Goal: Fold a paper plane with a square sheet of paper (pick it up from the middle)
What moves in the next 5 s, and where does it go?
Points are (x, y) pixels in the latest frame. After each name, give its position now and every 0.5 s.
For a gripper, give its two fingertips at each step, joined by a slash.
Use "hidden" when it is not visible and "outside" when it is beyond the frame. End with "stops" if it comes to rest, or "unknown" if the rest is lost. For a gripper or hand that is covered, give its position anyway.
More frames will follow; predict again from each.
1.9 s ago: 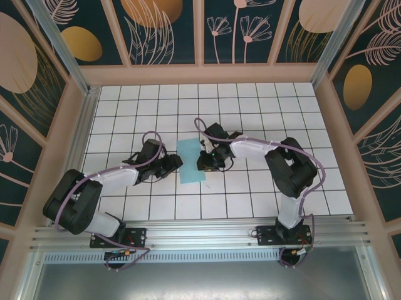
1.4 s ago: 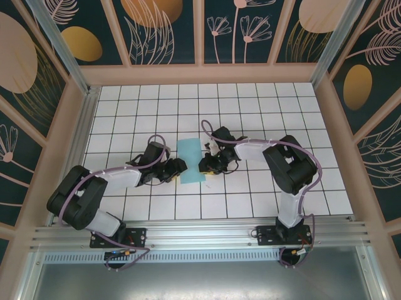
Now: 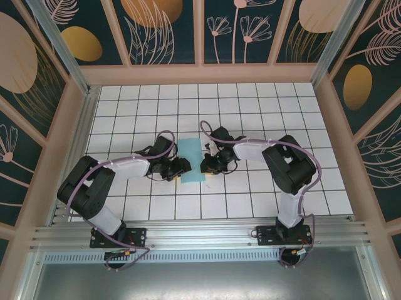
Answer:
robot's left gripper: (181, 175)/(190, 171) (186, 171)/(194, 166) (187, 170)/(195, 165) (190, 168)/(197, 164) (187, 169)/(195, 166) (162, 167)/(173, 159) (157, 173)/(167, 163) (157, 173)/(167, 163) (158, 173)/(168, 163) (163, 171)/(171, 162) (166, 169)/(174, 160)
robot's right gripper: (202, 173)/(205, 173) (202, 173)/(205, 173) (202, 173)/(205, 174) (202, 173)/(205, 174) (202, 173)/(205, 174) (189, 167)/(203, 163) (183, 177)/(199, 167) (185, 177)/(199, 166) (186, 174)/(198, 167) (186, 172)/(198, 167) (186, 171)/(198, 167)

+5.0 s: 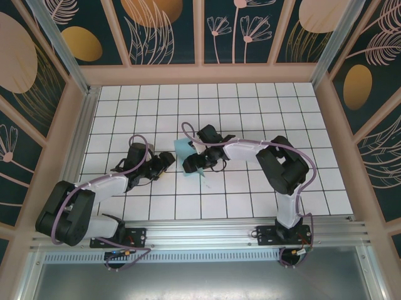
robot's left gripper: (166, 169)/(174, 160) (168, 168)/(176, 159) (175, 166)/(181, 158) (183, 164)/(187, 157) (180, 164)/(182, 161) (180, 164)/(180, 164) (179, 165)/(179, 165) (179, 165)/(179, 165) (182, 169)/(186, 165) (189, 166)/(192, 163) (190, 166)/(195, 160)
robot's right gripper: (186, 171)/(198, 167) (186, 171)/(198, 167) (187, 170)/(198, 167) (185, 170)/(197, 167) (190, 169)/(197, 168) (191, 163)/(197, 163) (197, 156)/(200, 157) stops

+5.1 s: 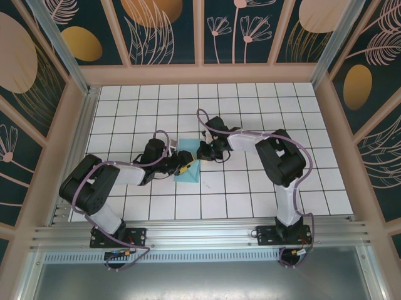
robot's left gripper: (190, 166)/(195, 160) (189, 163)/(192, 159) (188, 164)/(191, 160) (188, 164)/(191, 160) (188, 164)/(192, 160) (188, 164)/(192, 158) (187, 166)/(192, 161) (184, 169)/(188, 166) (187, 160)/(190, 158) (191, 159)/(192, 158) (190, 162)/(191, 161)

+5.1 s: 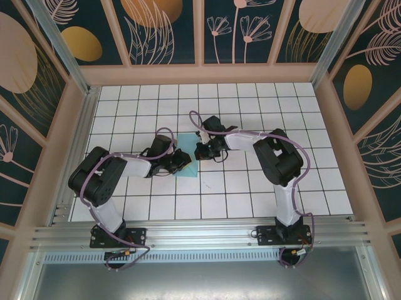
robot's left gripper: (190, 163)/(191, 161) (191, 163)/(193, 161) (187, 167)/(190, 165) (186, 169)/(187, 168) stops

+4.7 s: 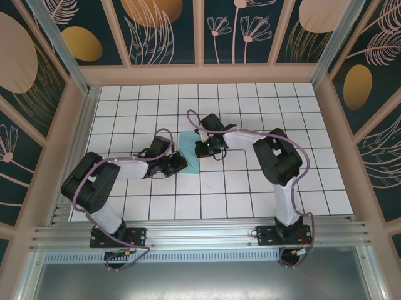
robot's left gripper: (186, 166)/(187, 165) (185, 168)/(186, 167) (185, 168)/(186, 167) (186, 166)/(187, 165) (190, 159)/(191, 158) (190, 162)/(191, 161) stops
robot's right gripper: (198, 155)/(198, 155) (198, 155)/(199, 155) (199, 156)/(199, 156) (199, 156)/(200, 156) (199, 156)/(200, 156) (199, 156)/(200, 156) (197, 153)/(198, 153) (196, 152)/(202, 152) (195, 159)/(196, 159) (194, 162)/(194, 162) (193, 163)/(194, 163)

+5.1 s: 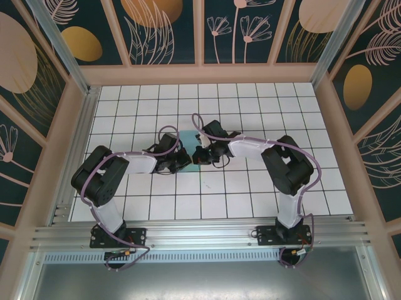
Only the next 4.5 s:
robot's left gripper: (189, 162)/(189, 162) (189, 162)/(189, 162) (189, 162)/(189, 162) (189, 162)/(189, 162) (189, 162)/(189, 162) (189, 162)/(189, 162) (189, 162)/(189, 162) (183, 152)/(183, 152) (181, 148)/(182, 148) (188, 154)/(189, 153)
robot's right gripper: (194, 163)/(194, 163) (196, 166)/(197, 166) (195, 167)/(196, 167) (196, 170)/(196, 170) (199, 173)/(200, 173) (196, 164)/(197, 164) (196, 170)/(196, 170) stops

